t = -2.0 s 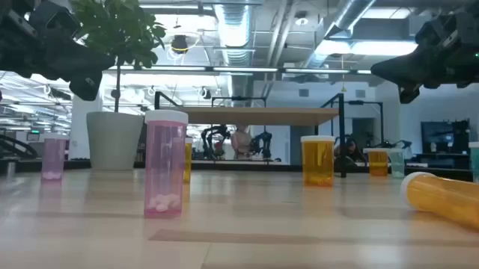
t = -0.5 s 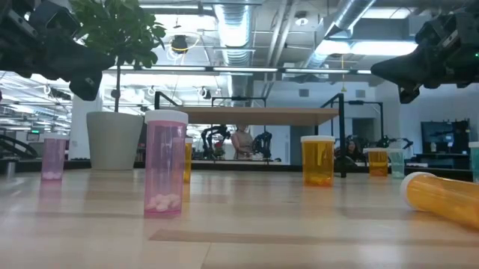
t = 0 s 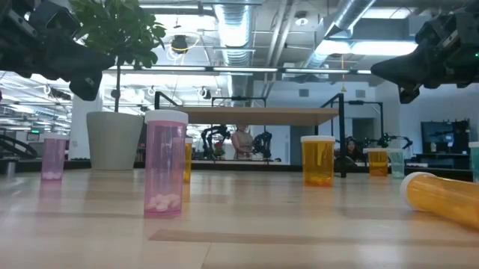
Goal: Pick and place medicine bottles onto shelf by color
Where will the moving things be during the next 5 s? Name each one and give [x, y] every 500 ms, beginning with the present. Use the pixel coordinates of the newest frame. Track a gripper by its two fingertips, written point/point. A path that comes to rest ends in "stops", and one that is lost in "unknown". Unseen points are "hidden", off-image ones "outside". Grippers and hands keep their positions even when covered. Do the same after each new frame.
robot's left gripper: [112, 63]/[112, 63] [112, 63]/[112, 63] [112, 63]/[112, 63] [112, 63]/[112, 63] [112, 63]/[112, 63] [112, 63]/[112, 63] [115, 64]/[115, 64] [117, 65]/[117, 65] [125, 65]/[125, 65] [128, 64]/[128, 64] [124, 43]/[124, 43]

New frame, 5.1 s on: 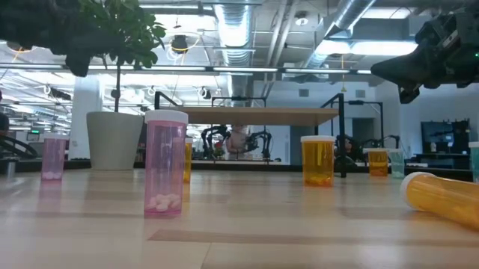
pink pill bottle: [53, 157] [53, 157] [53, 157] [53, 157] [53, 157] [53, 157] [53, 157] [66, 146] [81, 132] [107, 108] [174, 47]
robot's left gripper: [122, 47]/[122, 47] [132, 36]/[132, 36] [140, 64]/[140, 64] [95, 95]/[94, 95] [82, 106]/[70, 97] [83, 104]/[72, 95] [65, 129]/[50, 122] [66, 141]/[52, 137] [64, 140]/[56, 137] [118, 82]/[117, 78] [174, 23]/[177, 22]

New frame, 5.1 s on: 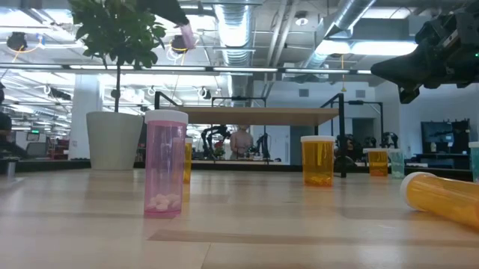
pink pill bottle: [187, 34] [192, 57] [196, 79] [201, 102] stops
robot's left gripper: [182, 26]/[185, 25] [201, 72]/[204, 71] [199, 95]/[202, 94] [197, 98]/[201, 97] [196, 99]/[201, 98] [192, 87]/[199, 85] [199, 57]/[204, 52] [207, 41]/[211, 36] [184, 17]/[185, 7] [159, 28]/[153, 11] [164, 19]/[158, 3]

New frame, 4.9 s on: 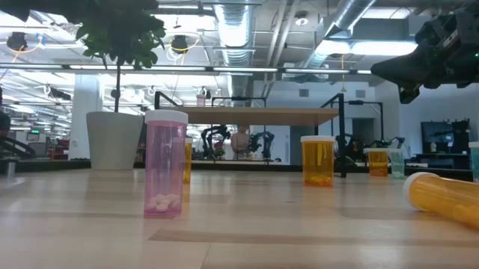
robot's left gripper: [163, 23]/[158, 7] [165, 19]/[162, 5] [164, 23]/[161, 9] [161, 34]/[158, 19] [163, 32]/[160, 21] [163, 32]/[161, 21] [163, 31]/[160, 17] [163, 32]/[160, 18] [163, 33]/[160, 21] [163, 35]/[161, 25] [162, 29]/[158, 16]
robot's right gripper: [373, 71]/[371, 74] [373, 71]/[371, 74] [373, 71]/[371, 74] [373, 71]/[371, 74] [373, 71]/[371, 74] [372, 73]/[370, 75] [371, 70]/[369, 73] [374, 36]/[372, 39] [371, 26]/[369, 31] [368, 18]/[366, 23] [361, 19]/[359, 25]

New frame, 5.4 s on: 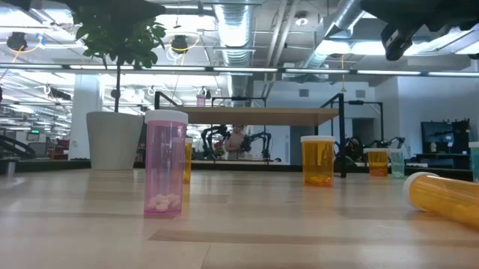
robot's left gripper: [164, 9]/outside [178, 31]/[172, 12] [186, 31]/[169, 2] [194, 57]/[164, 30] outside outside outside outside outside outside outside
robot's right gripper: [364, 0]/[360, 7] [358, 20]/[353, 29] outside/[344, 31] [358, 4]/[343, 36] [385, 57]/[376, 81] [392, 79]/[393, 92] [377, 100]/[386, 104] [377, 113]/[390, 113] [370, 127]/[383, 129] [369, 147]/[386, 146] [366, 158]/[384, 156]

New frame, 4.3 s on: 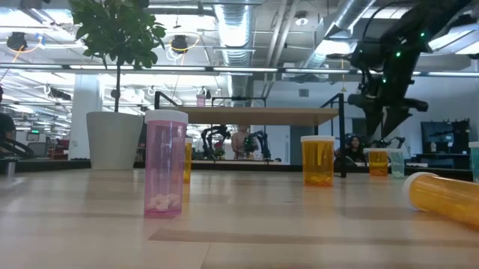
orange pill bottle: [378, 162] [376, 164] [374, 165] [372, 167] [379, 167] [381, 167] [380, 167] [384, 167] [386, 154] [359, 116] [308, 65]
robot's right gripper: [368, 135]/[383, 136] [365, 156]/[383, 155] [359, 151]/[372, 148] [359, 161]/[367, 155] [364, 173]/[370, 167] [365, 152]/[372, 147] [378, 150]/[376, 145] [389, 171]/[386, 165] [387, 158]/[388, 155] [359, 121]/[366, 121] [302, 57]/[308, 62]

